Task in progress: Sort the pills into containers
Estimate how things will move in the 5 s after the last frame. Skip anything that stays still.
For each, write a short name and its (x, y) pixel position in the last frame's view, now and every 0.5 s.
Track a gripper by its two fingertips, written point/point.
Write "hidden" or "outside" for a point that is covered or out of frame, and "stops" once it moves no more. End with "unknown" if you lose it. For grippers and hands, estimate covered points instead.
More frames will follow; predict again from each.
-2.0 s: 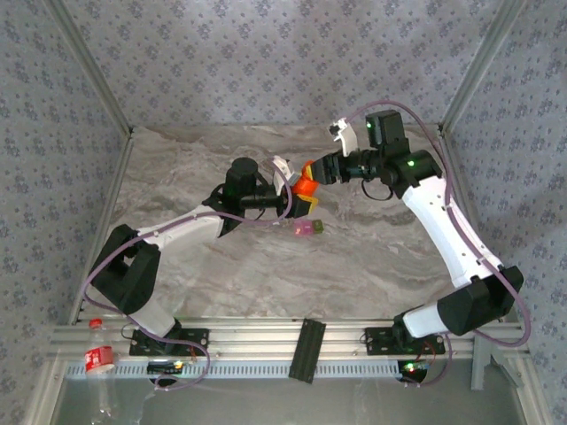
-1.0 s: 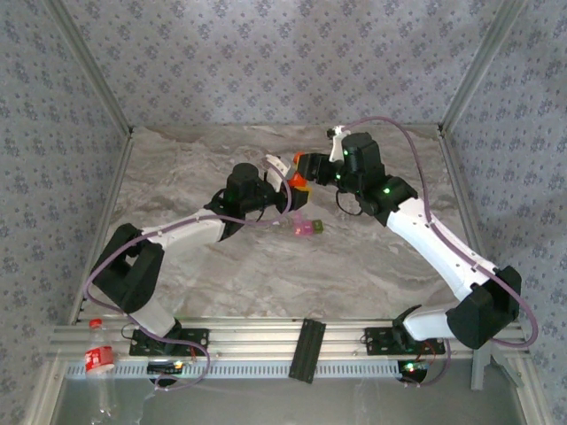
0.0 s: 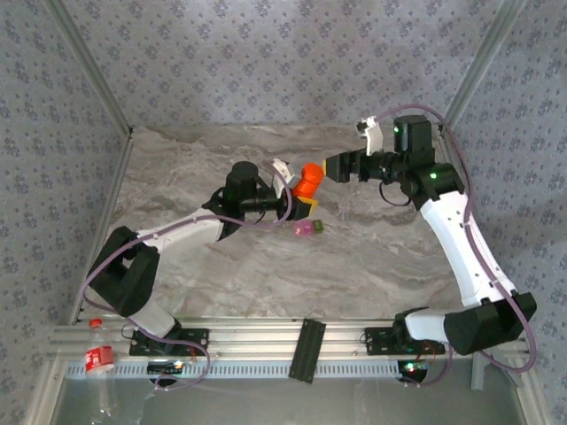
orange pill bottle: (307, 183) (307, 184) (307, 184) (307, 184) (300, 178) (299, 172) (301, 173) (305, 177) (306, 179) (304, 179) (295, 176)
robot's left gripper: (311, 190)/(317, 202) (314, 192)/(318, 205) (313, 193)/(317, 206) (312, 193)/(317, 205) (302, 188)/(311, 199) (301, 177)/(312, 187) (301, 179)/(310, 190) (309, 184)/(316, 197) (310, 186)/(316, 198) (308, 185)/(314, 197) (293, 184)/(303, 194)
robot's right gripper: (324, 164)/(344, 158) (311, 174)/(329, 165) (308, 173)/(323, 166) (307, 175)/(316, 170) (297, 170)/(309, 169) (298, 162)/(318, 163) (327, 154)/(349, 154) (317, 167)/(335, 158) (311, 172)/(326, 164) (310, 171)/(318, 166) (293, 169)/(304, 169)

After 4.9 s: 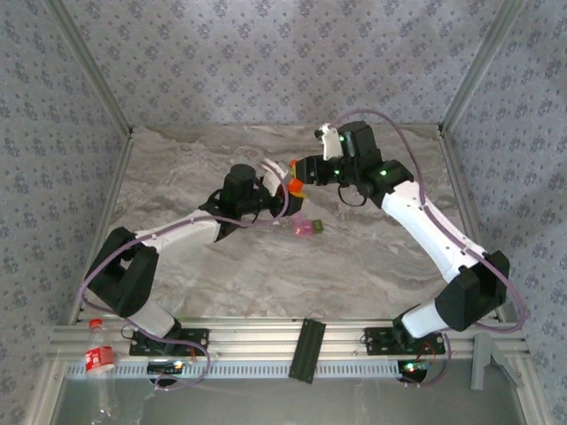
robot's left gripper: (297, 186)/(306, 196) (286, 179)/(299, 187) (294, 175)/(305, 185) (303, 177)/(312, 189) (301, 181)/(309, 193) (298, 179)/(305, 191) (298, 181)/(304, 193) (299, 181)/(304, 193) (295, 184)/(301, 195) (288, 182)/(297, 192) (288, 178)/(298, 188)
robot's right gripper: (295, 170)/(306, 168) (290, 166)/(300, 167) (308, 157)/(330, 162) (314, 159)/(335, 161) (310, 154)/(330, 153) (301, 154)/(319, 146) (294, 160)/(310, 152) (295, 163)/(306, 157) (292, 164)/(302, 161) (288, 160)/(299, 161) (289, 156)/(301, 159)

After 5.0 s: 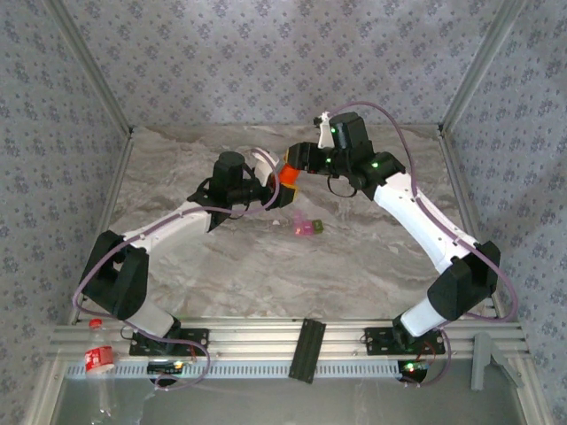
orange pill bottle: (290, 169) (287, 165) (287, 162) (287, 163) (287, 164) (286, 164) (284, 164) (282, 162) (284, 159) (286, 159) (289, 158)
robot's left gripper: (288, 178)/(298, 188) (287, 170)/(296, 180) (287, 170)/(296, 180) (289, 170)/(297, 180) (289, 172)/(297, 182) (289, 172)/(297, 182) (285, 173)/(294, 183) (278, 170)/(289, 179) (279, 167)/(290, 176) (282, 162)/(292, 172) (291, 167)/(298, 178)
robot's right gripper: (289, 156)/(301, 158) (302, 141)/(324, 147) (319, 136)/(338, 136) (298, 150)/(314, 143) (290, 153)/(304, 148) (288, 155)/(298, 151) (285, 155)/(293, 154) (278, 150)/(288, 151) (280, 147)/(290, 149) (303, 131)/(322, 137) (295, 141)/(311, 139)

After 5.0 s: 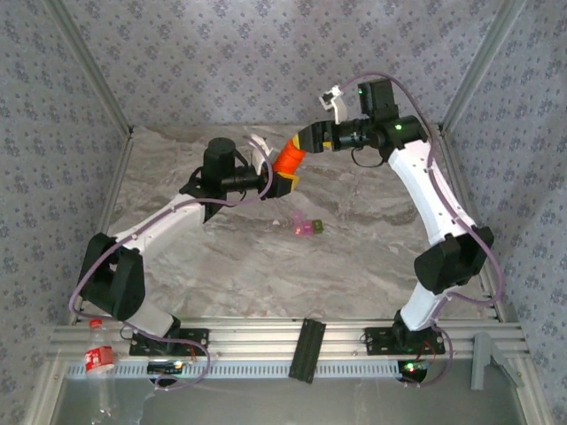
robot's left gripper: (291, 167)/(298, 178) (292, 170)/(298, 181) (292, 170)/(298, 181) (288, 172)/(296, 183) (279, 164)/(290, 172) (283, 160)/(295, 170) (290, 158)/(298, 170) (295, 165)/(301, 177) (297, 168)/(302, 180) stops
robot's right gripper: (295, 142)/(310, 139) (289, 147)/(303, 144) (290, 150)/(298, 147) (285, 151)/(294, 150) (278, 143)/(288, 144) (291, 135)/(309, 141) (310, 129)/(326, 131) (303, 144)/(320, 140) (294, 151)/(310, 143) (287, 151)/(299, 144) (290, 154)/(299, 151)

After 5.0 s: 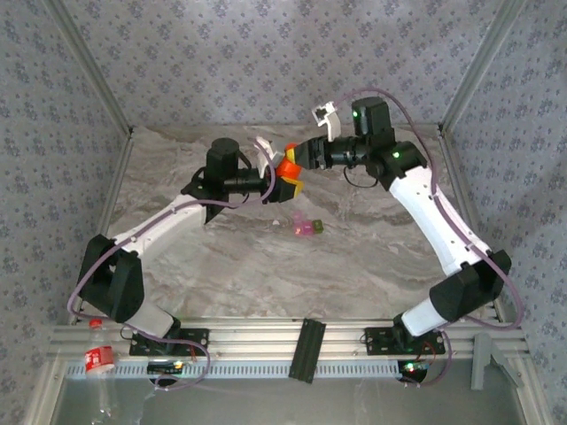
orange pill bottle: (290, 164) (290, 160) (285, 141) (292, 143) (294, 145) (295, 147) (296, 146) (297, 144) (297, 143) (296, 143) (301, 147)
robot's left gripper: (297, 172)/(302, 183) (291, 163)/(302, 174) (287, 144)/(298, 155) (302, 146)/(306, 160) (303, 151)/(306, 165) (304, 153)/(307, 167) (304, 152)/(310, 164) (306, 149)/(312, 162) (307, 149)/(312, 162) (304, 149)/(310, 160) (302, 149)/(311, 163)
robot's right gripper: (290, 154)/(299, 151) (289, 147)/(301, 148) (321, 123)/(341, 129) (308, 118)/(321, 112) (292, 136)/(303, 128) (298, 132)/(303, 129) (296, 129)/(310, 126) (301, 129)/(317, 120) (295, 136)/(303, 132) (292, 135)/(302, 132) (298, 137)/(309, 136)

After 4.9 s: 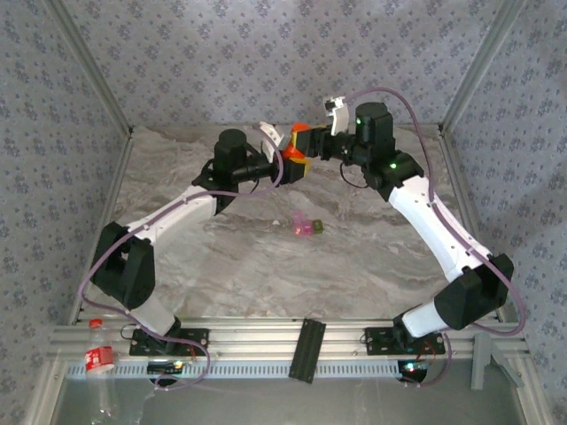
orange pill bottle: (296, 144) (321, 158) hidden hidden hidden (376, 196) stops
robot's left gripper: (302, 151)/(310, 162) (297, 155)/(309, 173) (272, 147)/(296, 168) (260, 150)/(288, 166) (256, 151)/(285, 165) (248, 149)/(278, 159) (246, 147)/(275, 152) (255, 180)/(281, 186) (264, 187)/(290, 195) (268, 193)/(291, 202) (271, 197)/(288, 203)
robot's right gripper: (295, 136)/(306, 133) (320, 145)/(333, 146) (356, 157)/(371, 159) (373, 177)/(386, 181) (373, 183)/(392, 191) (368, 144)/(395, 153) (315, 162)/(336, 164) (315, 206)/(332, 208) (318, 219)/(331, 220) (318, 224)/(331, 225) (318, 224)/(331, 225)

